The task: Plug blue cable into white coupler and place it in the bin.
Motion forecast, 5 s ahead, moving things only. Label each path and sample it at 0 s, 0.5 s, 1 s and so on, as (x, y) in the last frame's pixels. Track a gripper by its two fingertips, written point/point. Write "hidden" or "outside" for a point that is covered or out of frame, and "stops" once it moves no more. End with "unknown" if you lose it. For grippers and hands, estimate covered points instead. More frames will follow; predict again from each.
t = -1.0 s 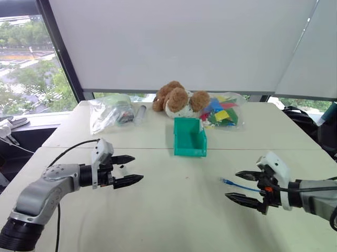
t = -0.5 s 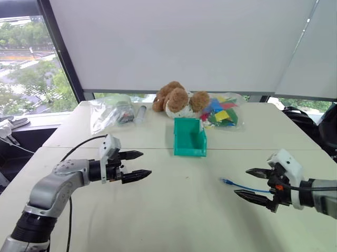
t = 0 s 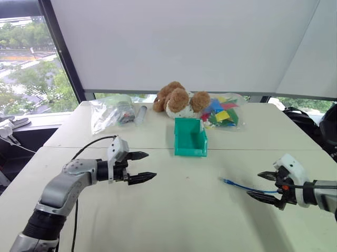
blue network cable: (255, 189) (255, 189) (249, 188) (198, 193) (187, 194) (187, 194) (190, 197) (212, 154) (212, 154) (212, 153) (209, 147)
left gripper: (149, 155)/(157, 174) (149, 154)/(157, 174) (148, 156)/(156, 176) (153, 157)/(159, 179) (157, 170)/(159, 193) (161, 187)/(158, 212) (162, 195)/(161, 200) (179, 160)/(179, 164) (179, 159)/(179, 164) (178, 158)/(178, 167) (154, 154)/(159, 171)
right gripper: (257, 175)/(246, 192) (249, 179)/(243, 193) (243, 185)/(243, 188) (190, 192)/(191, 195) (185, 187)/(185, 198) (193, 175)/(192, 201) (196, 174)/(194, 201) (194, 172)/(181, 181) (181, 160)/(178, 163) (181, 156)/(179, 158) (179, 156)/(176, 158)

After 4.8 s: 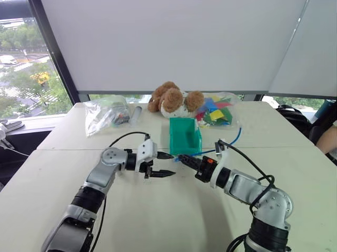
blue network cable: (211, 150) (207, 141) (205, 140) (208, 138) (208, 139) (195, 146) (190, 150) (190, 152) (186, 153) (188, 152) (197, 130)
small white coupler: hidden (119, 170) (119, 170) (132, 169) (162, 176) (179, 189) (180, 189) (180, 189) (180, 190) (178, 190) (180, 169)
left gripper: (174, 157)/(176, 173) (125, 149)/(133, 168) (120, 159)/(128, 171) (132, 165)/(138, 172) (164, 174)/(166, 182) (179, 186)/(181, 196) (180, 186)/(183, 196) (180, 186)/(183, 196) (180, 186)/(183, 196) (177, 184)/(178, 198) (162, 171)/(165, 189)
right gripper: (181, 155)/(178, 157) (176, 156)/(174, 158) (174, 155)/(172, 157) (179, 157)/(177, 159) (185, 166)/(185, 169) (181, 175)/(181, 180) (178, 179)/(179, 183) (179, 181)/(179, 185) (177, 182)/(178, 186) (176, 181)/(177, 185) (180, 159)/(180, 162)

